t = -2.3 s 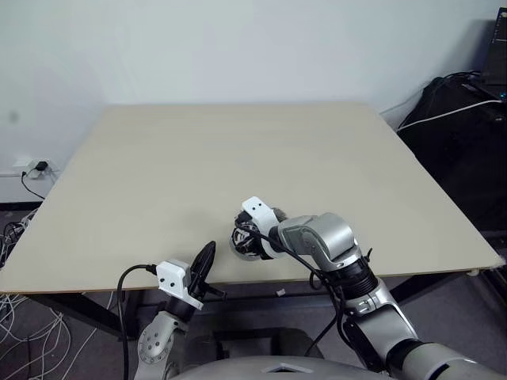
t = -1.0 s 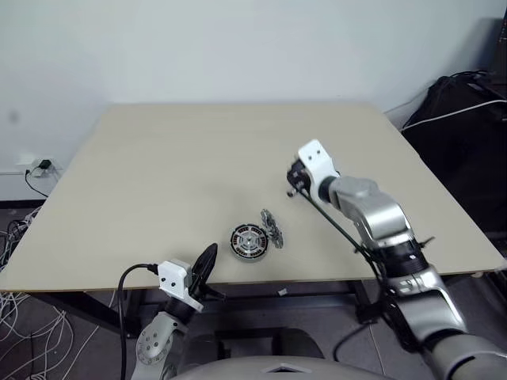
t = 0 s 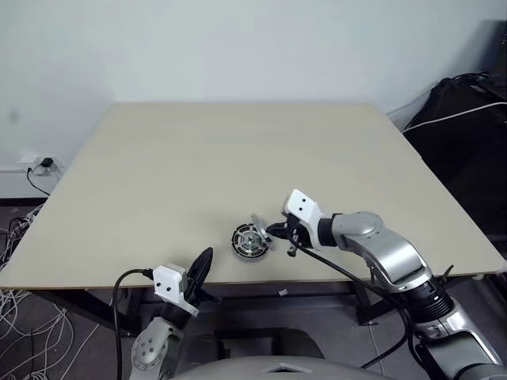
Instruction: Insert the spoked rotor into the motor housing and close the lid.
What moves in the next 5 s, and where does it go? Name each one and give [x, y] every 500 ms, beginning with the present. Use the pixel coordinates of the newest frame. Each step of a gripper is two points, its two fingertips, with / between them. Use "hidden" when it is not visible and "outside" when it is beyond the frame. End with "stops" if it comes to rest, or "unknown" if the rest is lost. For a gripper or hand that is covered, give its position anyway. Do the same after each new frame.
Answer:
round gray motor lid: [263, 232] [261, 235] [261, 234] [257, 236] [251, 241] [249, 241] [250, 241] [250, 241] [251, 241] [250, 241] [252, 246]
left gripper: [212, 247]/[210, 252] [212, 242]/[210, 246] [212, 233]/[211, 237] [215, 228]/[214, 233] [215, 228]/[213, 233] [212, 232]/[211, 237] [212, 233]/[211, 237] [211, 234]/[209, 239] [207, 237]/[205, 242] [204, 237]/[203, 242] [202, 245]/[201, 250]
right gripper: [266, 231]/[267, 228] [263, 236]/[264, 233] [268, 241]/[269, 237] [253, 237]/[255, 234] [244, 244]/[246, 241] [240, 239]/[243, 234] [241, 237]/[247, 225] [243, 251]/[254, 226] [241, 249]/[250, 224] [244, 253]/[253, 226] [247, 241]/[250, 230]

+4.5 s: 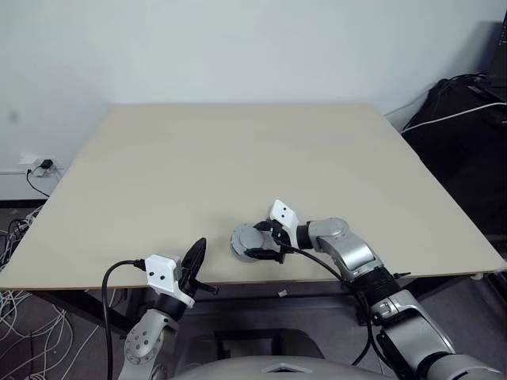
left gripper: [204, 237]/[203, 242] [202, 245]/[201, 250] [202, 241]/[200, 246] [203, 250]/[201, 254] [203, 253]/[201, 257] [201, 252]/[200, 257] [202, 250]/[200, 255] [204, 250]/[202, 254] [203, 251]/[202, 255] [202, 253]/[200, 258] [200, 256]/[199, 261]
right gripper: [244, 253]/[253, 226] [247, 241]/[250, 230] [242, 240]/[250, 222] [242, 249]/[251, 222] [244, 256]/[250, 227] [245, 254]/[252, 227] stops

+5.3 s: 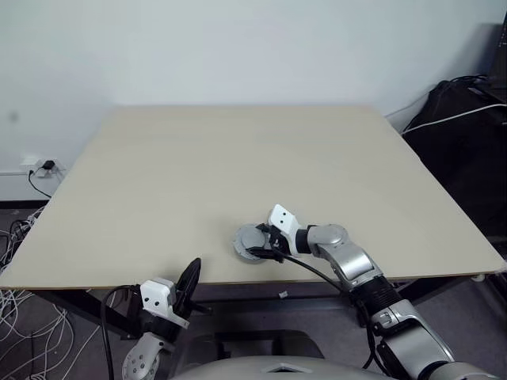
left gripper: [200, 257]/[198, 262] [201, 256]/[199, 261] [202, 254]/[201, 259] [205, 251]/[203, 256] [219, 243]/[217, 247] [233, 234]/[231, 238] [241, 232]/[238, 236] [245, 231]/[242, 236] stops

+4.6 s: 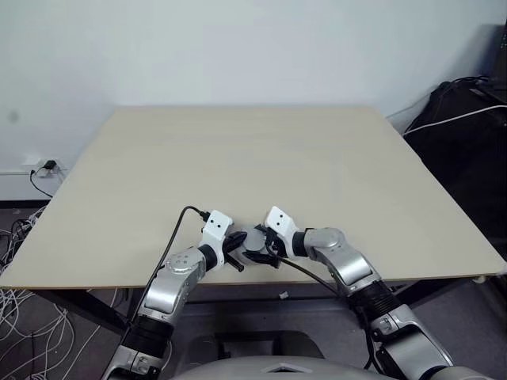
round gray motor housing: [255, 246] [255, 246] [256, 246] [256, 246] [256, 246] [254, 246] [250, 246] [246, 246] [245, 246] [243, 246] [240, 245]
round gray motor lid: [255, 243] [255, 243] [256, 242] [256, 242] [256, 243] [254, 243] [250, 242] [245, 242] [243, 243] [241, 243] [239, 242]
right gripper: [242, 253]/[254, 227] [243, 249]/[256, 224] [258, 244]/[275, 231] [261, 241]/[270, 245] [259, 240]/[269, 247] [255, 240]/[265, 250] [250, 238]/[261, 251] [249, 238]/[259, 251] [250, 241]/[258, 251] stops

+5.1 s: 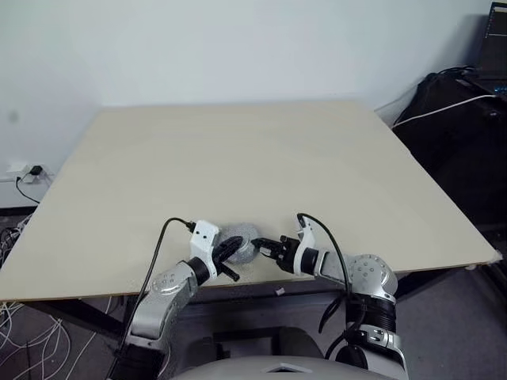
round gray motor housing: [240, 245] [238, 243] [233, 228] [223, 224] [216, 227] [211, 232] [208, 238] [211, 245] [210, 249] [196, 249] [157, 239]
round gray motor lid: [238, 241] [236, 240] [231, 225] [221, 221] [216, 225] [211, 230] [207, 236] [210, 245] [210, 248] [196, 247] [156, 238]
left gripper: [242, 237]/[240, 241] [205, 222]/[204, 227] [195, 250]/[194, 256] [199, 246]/[199, 258] [202, 241]/[204, 254] [204, 237]/[207, 253] [206, 234]/[209, 252] [206, 236]/[207, 253] [205, 238]/[205, 251] [190, 239]/[191, 252] [149, 230]/[152, 243]
right gripper: [250, 241]/[256, 249] [248, 240]/[254, 249] [245, 226]/[250, 234] [237, 221]/[242, 230] [231, 224]/[237, 233] [227, 228]/[234, 237] [225, 234]/[232, 242] [225, 241]/[232, 249] [222, 237]/[232, 247] [231, 225]/[238, 232] [230, 231]/[237, 238]

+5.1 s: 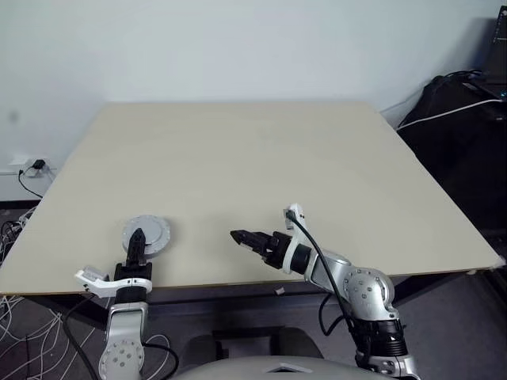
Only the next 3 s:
round gray motor housing: [147, 237] [128, 234] [132, 228] [134, 223] [134, 223] [132, 227] [132, 229]
round gray motor lid: [147, 235] [128, 231] [132, 226] [133, 220] [133, 220] [132, 223] [132, 226]
left gripper: [139, 228]/[143, 241] [118, 226]/[123, 238] [123, 220]/[128, 234] [125, 213]/[130, 227] [126, 210]/[132, 227] [128, 217]/[132, 237] [132, 241]/[132, 255]
right gripper: [230, 233]/[237, 240] [229, 249]/[249, 228] [228, 250]/[248, 227] [227, 252]/[246, 229] stops

